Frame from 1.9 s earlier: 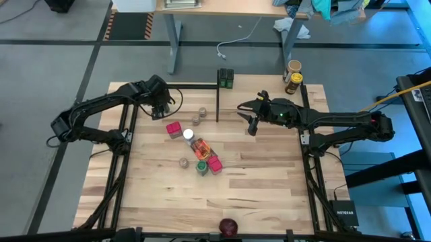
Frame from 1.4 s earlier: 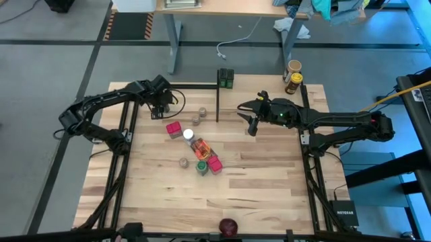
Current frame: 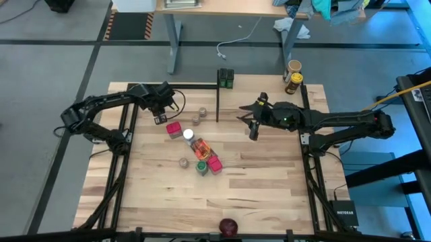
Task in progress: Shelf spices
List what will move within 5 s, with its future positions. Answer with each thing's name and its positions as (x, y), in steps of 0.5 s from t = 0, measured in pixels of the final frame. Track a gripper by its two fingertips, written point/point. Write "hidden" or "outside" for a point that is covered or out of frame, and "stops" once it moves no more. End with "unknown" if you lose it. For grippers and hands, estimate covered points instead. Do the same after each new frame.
robot's left gripper: (159, 106)/(160, 110) (169, 107)/(171, 111) (213, 125)/(212, 130) (236, 143)/(235, 148) (235, 151)/(233, 157) (238, 148)/(236, 156) (226, 147)/(223, 156) (196, 140)/(196, 148) (190, 139)/(191, 147) stops
robot's right gripper: (237, 117)/(239, 108) (239, 125)/(241, 114) (247, 150)/(249, 140) (258, 158)/(261, 150) (257, 153)/(261, 146) (256, 149)/(260, 142) (241, 155)/(245, 143) (228, 149)/(229, 136) (232, 158)/(231, 146) (232, 160)/(231, 151) (234, 153)/(233, 148)

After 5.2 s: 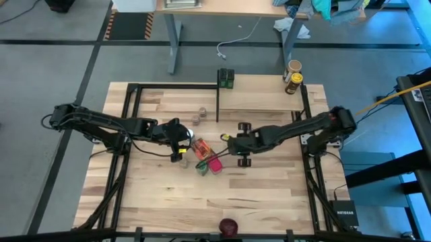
dark green spice box: hidden (244, 118) (247, 95) (243, 85) (239, 80) (239, 82) (239, 83) (239, 83) (240, 79) stops
robot's right gripper: (235, 147)/(235, 142) (245, 119)/(248, 115) (246, 96)/(250, 93) (242, 85)/(246, 83) (238, 80)/(243, 78) (237, 80)/(246, 77) (238, 90)/(247, 83) (240, 92)/(248, 85) (239, 86)/(248, 80) (236, 86)/(243, 79) (247, 79)/(255, 73)

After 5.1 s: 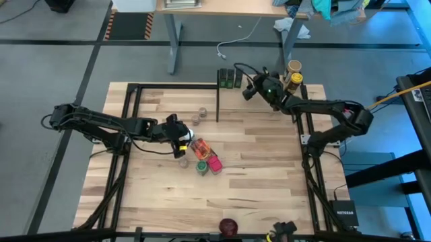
white-capped spice bottle: (190, 137) (190, 137) (190, 137) (190, 137) (190, 137) (190, 137) (188, 145) (182, 152) (176, 152) hidden hidden
robot's left gripper: (190, 132)/(192, 140) (191, 131)/(193, 140) (191, 131)/(193, 140) (191, 131)/(193, 140) (192, 132)/(193, 140) (189, 135)/(191, 143) (189, 148)/(189, 156) (185, 156)/(184, 165) (183, 161)/(182, 169) (186, 164)/(185, 172) (186, 166)/(186, 169)
robot's right gripper: (247, 78)/(256, 72) (241, 77)/(250, 71) (241, 78)/(249, 72) (243, 90)/(251, 83) (230, 143)/(232, 132) (218, 158)/(218, 146) (210, 165)/(209, 154) stops

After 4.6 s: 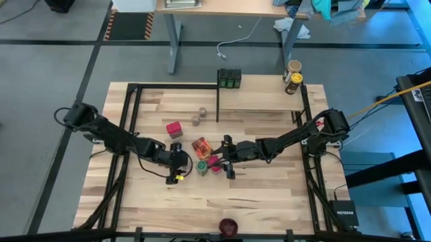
robot's left gripper: (186, 164)/(186, 172) (186, 167)/(186, 168) (186, 164)/(186, 168) (186, 163)/(186, 169) (187, 163)/(186, 169) (188, 163)/(188, 169) (189, 154)/(189, 160) (189, 153)/(189, 159) (186, 160)/(186, 168) (191, 162)/(192, 171) (195, 161)/(195, 169)
robot's right gripper: (211, 165)/(211, 154) (211, 164)/(211, 153) (211, 164)/(211, 153) (212, 164)/(212, 153) (210, 163)/(210, 152) (211, 164)/(211, 153) (208, 144)/(211, 130) (211, 143)/(213, 132) (210, 152)/(211, 141) (210, 157)/(211, 145) (210, 157)/(211, 145)

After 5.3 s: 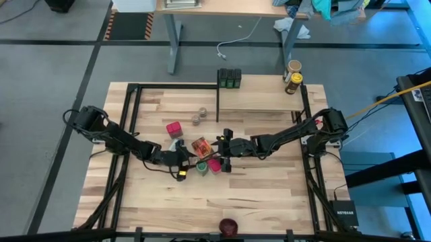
small glass spice jar: (193, 161) (193, 155) (193, 149) (206, 129) (223, 109) (227, 94) (223, 90) stops
robot's left gripper: (197, 157)/(198, 166) (198, 155)/(199, 162) (197, 145)/(198, 153) (206, 123)/(209, 131) (230, 103)/(233, 110) (226, 86)/(230, 92) (223, 85)/(227, 91) (222, 85)/(227, 93) (221, 81)/(226, 90) (204, 88)/(208, 98) (192, 105)/(197, 113)
robot's right gripper: (210, 156)/(211, 144) (210, 155)/(211, 144) (223, 145)/(226, 133) (241, 130)/(247, 119) (257, 116)/(266, 106) (262, 113)/(271, 103) (262, 113)/(270, 104) (261, 114)/(270, 104) (262, 114)/(270, 104) (259, 116)/(268, 106) (255, 119)/(263, 109)

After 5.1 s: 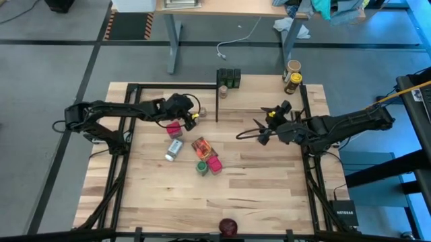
robot's left gripper: (192, 107)/(197, 114) (193, 106)/(198, 113) (190, 112)/(195, 119) (190, 114)/(195, 121) (192, 115)/(197, 122) (192, 115)/(197, 122) (191, 116)/(196, 123) (190, 116)/(195, 124) (186, 110)/(192, 117) (190, 112)/(195, 119) (195, 114)/(200, 121)
robot's right gripper: (253, 119)/(261, 109) (252, 118)/(260, 107) (251, 121)/(259, 111) (249, 124)/(256, 114) (247, 122)/(255, 112) (246, 123)/(253, 112) (239, 122)/(246, 111) stops

